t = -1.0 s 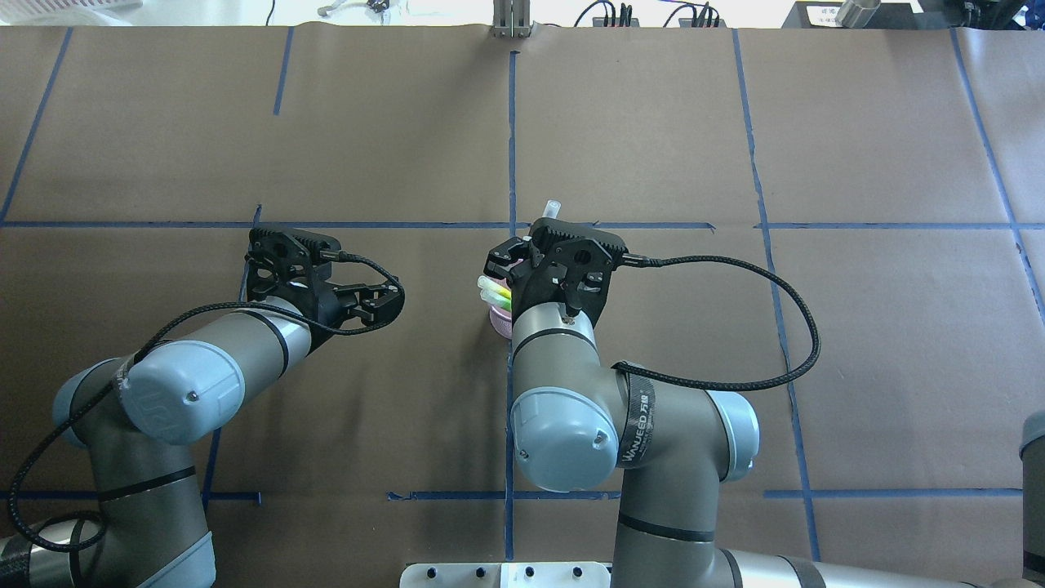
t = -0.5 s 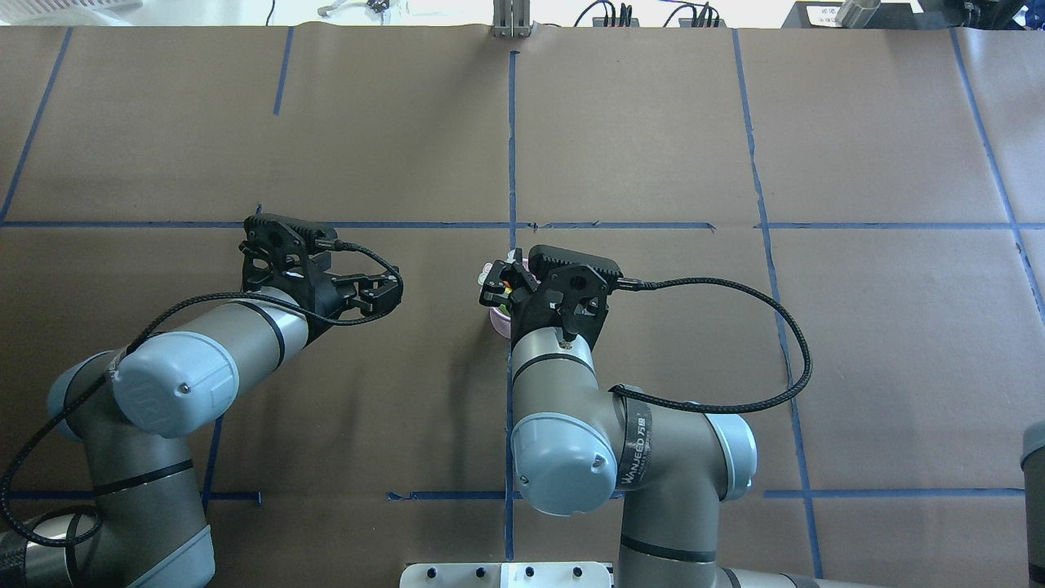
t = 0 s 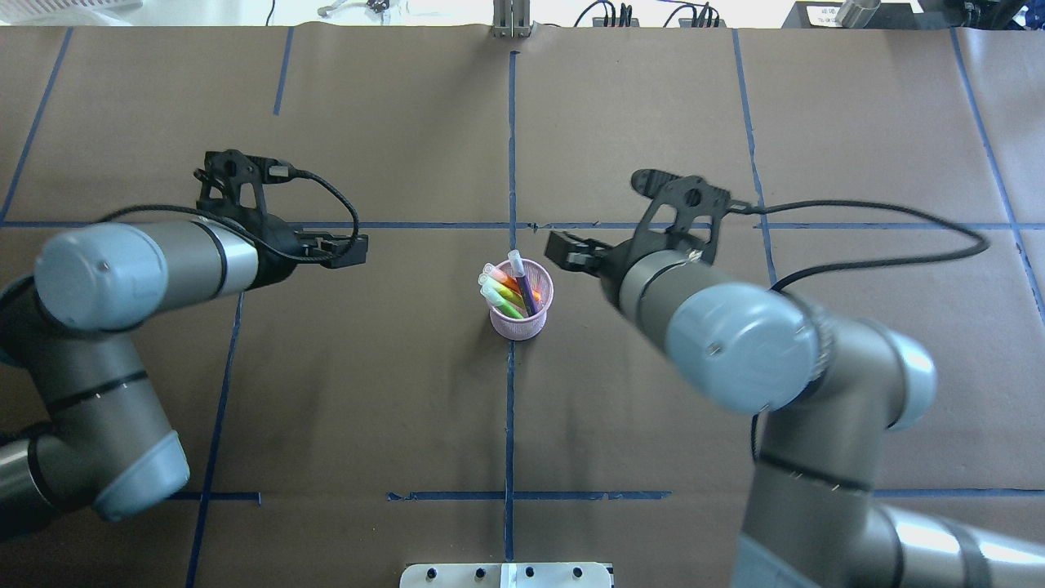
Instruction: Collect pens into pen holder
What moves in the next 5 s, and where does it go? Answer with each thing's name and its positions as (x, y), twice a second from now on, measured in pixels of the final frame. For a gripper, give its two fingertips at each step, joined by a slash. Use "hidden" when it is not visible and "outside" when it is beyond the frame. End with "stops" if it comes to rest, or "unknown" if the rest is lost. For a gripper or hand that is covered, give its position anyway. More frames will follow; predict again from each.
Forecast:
robot's left gripper: (303, 232)/(362, 243) (210, 202)/(268, 222) (70, 191)/(136, 209) outside outside outside outside outside outside outside outside
robot's right gripper: (568, 240)/(637, 257) (727, 234)/(796, 235) (894, 233)/(961, 225) outside outside outside stops

